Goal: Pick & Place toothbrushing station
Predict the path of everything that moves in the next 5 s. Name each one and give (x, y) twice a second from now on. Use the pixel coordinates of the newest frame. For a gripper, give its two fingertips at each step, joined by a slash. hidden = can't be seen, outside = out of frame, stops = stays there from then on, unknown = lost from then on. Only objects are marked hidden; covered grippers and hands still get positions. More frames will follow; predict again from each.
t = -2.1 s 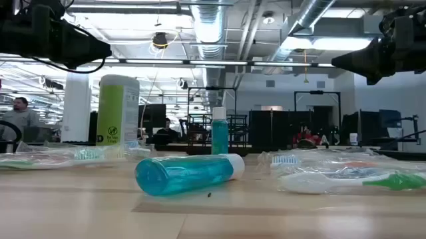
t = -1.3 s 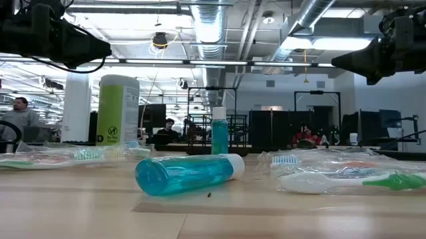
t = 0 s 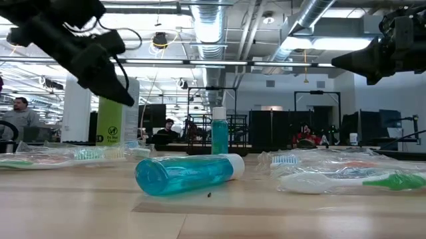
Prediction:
blue and white wrapped toothbrush: (102, 150) (102, 150) (102, 150) (102, 150) (103, 151) (106, 144) (119, 121) (146, 84) (165, 65) (176, 67) (191, 69)
robot's left gripper: (132, 106)/(132, 104) (118, 121)/(118, 119) (112, 139)/(111, 141) (113, 143)/(112, 145) (114, 145)/(113, 146) (115, 148)/(114, 149) (132, 122)/(132, 122) (165, 69)/(165, 68) (178, 48)/(179, 47) (182, 52)/(182, 52) (196, 49)/(197, 48)

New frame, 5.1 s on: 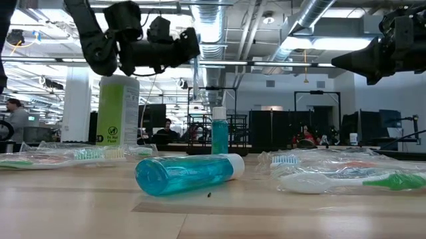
blue and white wrapped toothbrush: (196, 69) (200, 82) (200, 89) (201, 96) (202, 112) (202, 116) stops
robot's left gripper: (198, 54)/(199, 53) (203, 67)/(203, 67) (204, 74)/(204, 74) (205, 82)/(205, 82) (205, 100)/(206, 99) (205, 102)/(207, 102) (205, 104)/(207, 103) (203, 97)/(210, 95) (204, 74)/(211, 72) (203, 59)/(205, 54) (206, 56)/(206, 50)

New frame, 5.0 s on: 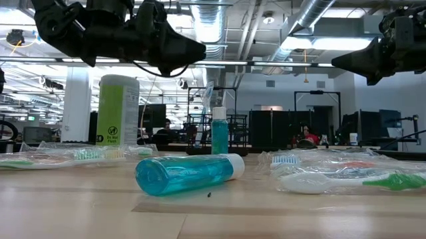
robot's left gripper: (206, 56)/(206, 50) (206, 77)/(205, 71) (210, 99)/(211, 94) (218, 106)/(220, 103) (219, 104)/(220, 101) (218, 105)/(221, 100) (221, 103)/(224, 99) (221, 106)/(224, 102) (223, 121)/(226, 119) (228, 120)/(232, 118) (230, 118)/(232, 118)

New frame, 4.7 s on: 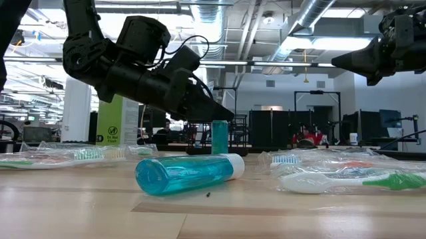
small blue mouthwash bottle with white cap: (220, 133) (220, 130) (220, 114) (217, 93) (217, 89) (212, 91) (210, 94) (210, 98) (210, 102) (214, 104) (216, 109)
robot's left gripper: (230, 119)/(232, 117) (230, 118)/(232, 117) (228, 98)/(230, 96) (222, 79)/(225, 76) (220, 79)/(224, 77) (214, 81)/(218, 80) (213, 83)/(217, 82) (211, 92)/(216, 91) (212, 92)/(216, 91) (217, 96)/(221, 96) (217, 101)/(222, 100)

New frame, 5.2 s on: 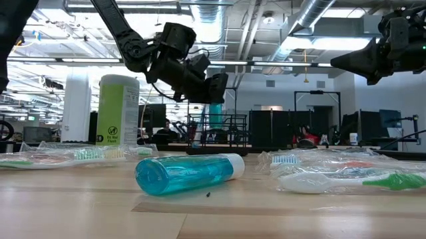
small blue mouthwash bottle with white cap: (216, 112) (216, 124) (216, 132) stops
robot's left gripper: (217, 102)/(221, 101) (218, 114)/(223, 113) (217, 113)/(225, 112) (219, 113)/(226, 112) (228, 91)/(234, 90) (237, 77)/(243, 73) (228, 92)/(233, 84) (218, 92)/(222, 79) (213, 101)/(218, 83) (216, 134)/(222, 122) (213, 149)/(221, 138)

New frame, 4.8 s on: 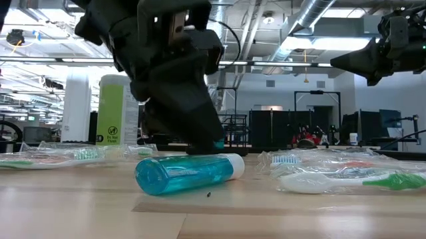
small blue mouthwash bottle with white cap: (190, 174) (190, 173) (190, 174) (191, 174) (190, 174) (185, 172) (171, 170) (159, 169) (148, 169) (145, 168) (196, 101)
robot's left gripper: (211, 151)/(219, 140) (218, 157)/(227, 150) (220, 146)/(230, 139) (215, 154)/(226, 147) (221, 153)/(233, 143) (223, 170)/(235, 163) (218, 187)/(226, 183) (200, 183)/(207, 174) (180, 188)/(181, 184) (189, 176)/(190, 174) (225, 98)/(229, 94)

